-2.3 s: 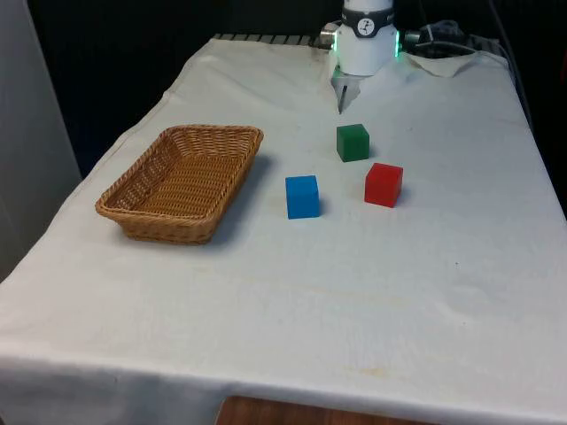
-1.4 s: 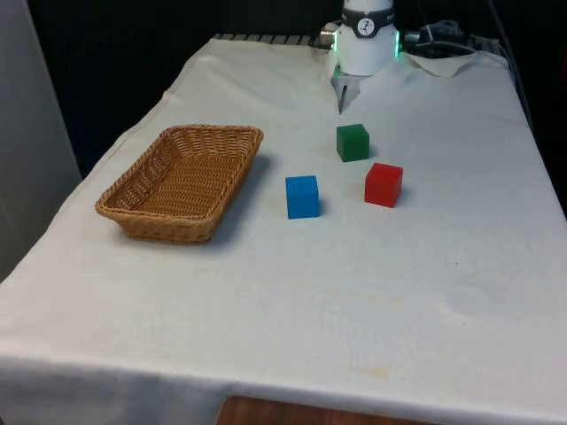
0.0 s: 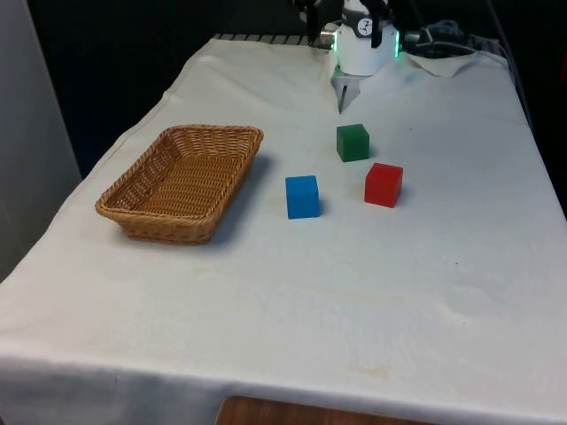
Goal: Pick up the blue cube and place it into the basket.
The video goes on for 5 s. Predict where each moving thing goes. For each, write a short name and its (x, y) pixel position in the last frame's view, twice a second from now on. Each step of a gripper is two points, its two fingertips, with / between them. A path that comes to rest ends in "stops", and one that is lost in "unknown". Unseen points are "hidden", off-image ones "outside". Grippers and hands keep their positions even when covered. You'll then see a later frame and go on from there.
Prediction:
black robot gripper: (313, 37)/(375, 47) (314, 63)/(371, 76) (315, 87)/(367, 104) (317, 103)/(365, 123) (320, 111)/(363, 133) (321, 121)/(358, 146) (321, 131)/(355, 158) (323, 141)/(352, 170) (326, 153)/(348, 183) (325, 161)/(343, 193) (322, 166)/(338, 198)

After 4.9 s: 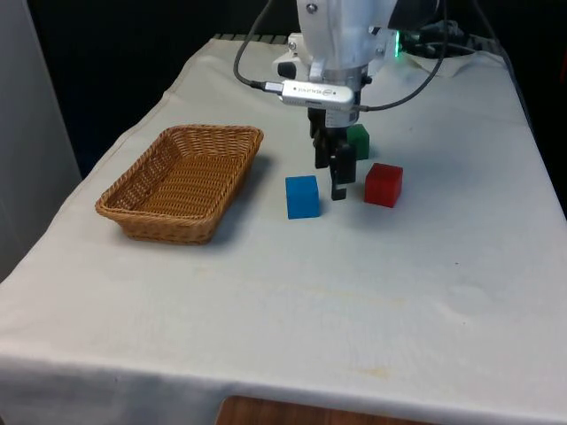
blue cube: (303, 197) (303, 197) (303, 197) (303, 197) (303, 197) (299, 186) (293, 167) (285, 150) (272, 141) (259, 133) (239, 133)
black robot gripper: (322, 166)/(338, 198) (319, 169)/(335, 200) (310, 173)/(325, 205) (299, 178)/(311, 210) (294, 184)/(303, 211) (291, 176)/(297, 198) (285, 158)/(291, 179) (279, 143)/(283, 162) (267, 134)/(270, 153) (256, 126)/(257, 144) (237, 126)/(237, 145)

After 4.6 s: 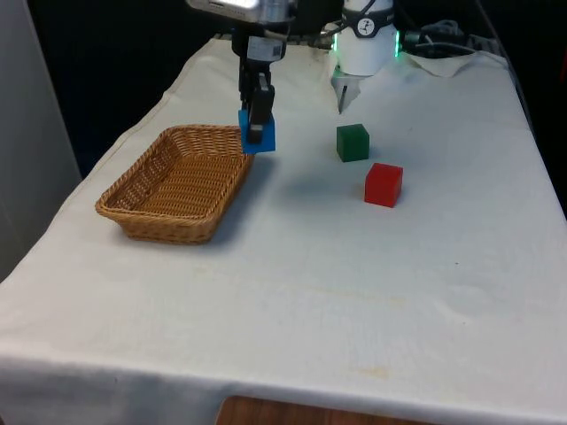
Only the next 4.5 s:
blue cube: (257, 131) (235, 134) (213, 136) (193, 140) (183, 147) (179, 153) (175, 167) stops
black robot gripper: (253, 124)/(254, 143) (233, 126)/(232, 145) (212, 128)/(210, 148) (193, 132)/(190, 151) (184, 139)/(179, 159) (179, 145)/(175, 165) (182, 146)/(177, 170) (182, 144)/(176, 169) (179, 122)/(173, 146) (180, 101)/(173, 123)

